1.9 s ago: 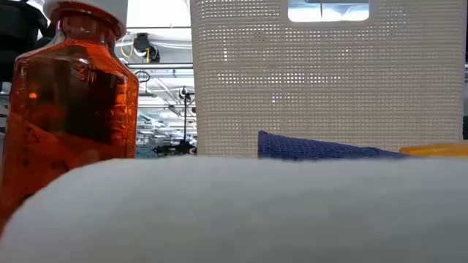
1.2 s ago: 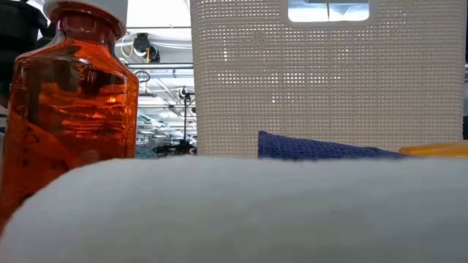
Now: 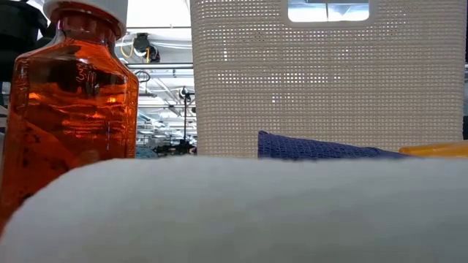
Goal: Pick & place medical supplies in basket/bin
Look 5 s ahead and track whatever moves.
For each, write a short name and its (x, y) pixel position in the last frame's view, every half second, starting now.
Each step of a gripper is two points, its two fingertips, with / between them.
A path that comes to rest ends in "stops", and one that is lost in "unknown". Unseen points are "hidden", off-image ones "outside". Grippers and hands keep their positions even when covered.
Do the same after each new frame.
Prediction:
robot's left gripper: (126, 78)/(125, 78) (126, 75)/(125, 74) (126, 66)/(125, 65) (126, 57)/(125, 56) stops
robot's right gripper: (409, 9)/(409, 9) (409, 9)/(409, 9) outside outside outside outside outside outside outside outside outside

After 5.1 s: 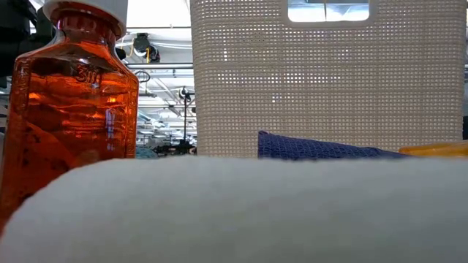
beige woven plastic basket: (329, 86) (329, 86) (329, 86) (329, 86) (329, 86) (329, 86) (329, 86) (329, 86) (315, 86) stops

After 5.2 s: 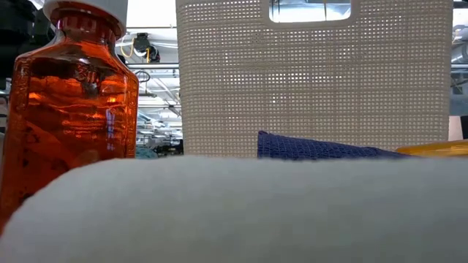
robot's right gripper: outside outside outside outside outside outside outside outside outside (289, 53)/(289, 54) (295, 105)/(294, 106)

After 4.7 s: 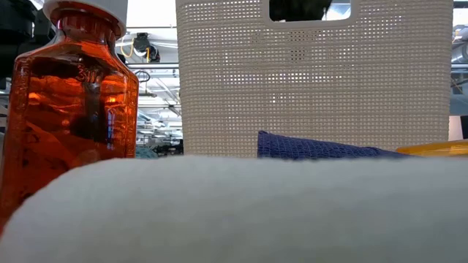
robot's left gripper: (125, 61)/(124, 59) (125, 61)/(124, 59) (125, 61)/(124, 60) (125, 62)/(124, 61) (125, 62)/(124, 61) (125, 62)/(124, 60) (125, 61)/(124, 60) (125, 62)/(124, 60) (126, 64)/(125, 63) (125, 65)/(125, 64) (118, 33)/(117, 31)
robot's right gripper: (294, 76)/(294, 77) (294, 116)/(293, 117) (287, 147)/(285, 147) (310, 168)/(308, 168) (318, 185)/(316, 185) (307, 143)/(302, 143) (300, 79)/(298, 82) (312, 25)/(312, 25) (339, 9)/(339, 9) (348, 24)/(348, 24) (356, 33)/(356, 33)

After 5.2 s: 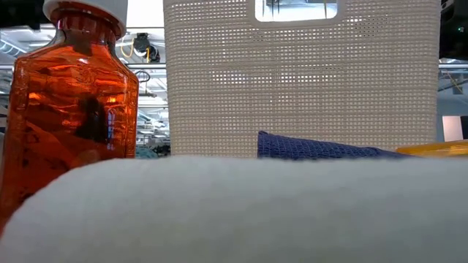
white printed packet: (33, 155) (33, 155) (33, 155) (33, 155) (33, 155) (33, 155) (33, 155) (33, 155) (35, 154) (36, 154) (37, 121)

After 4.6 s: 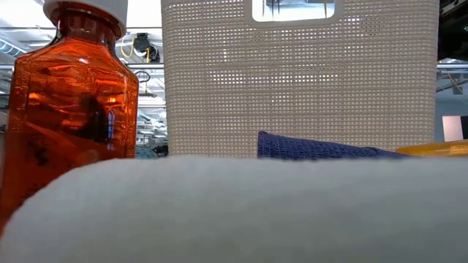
white printed packet: (37, 153) (37, 112) (38, 72) hidden hidden hidden hidden hidden hidden hidden hidden

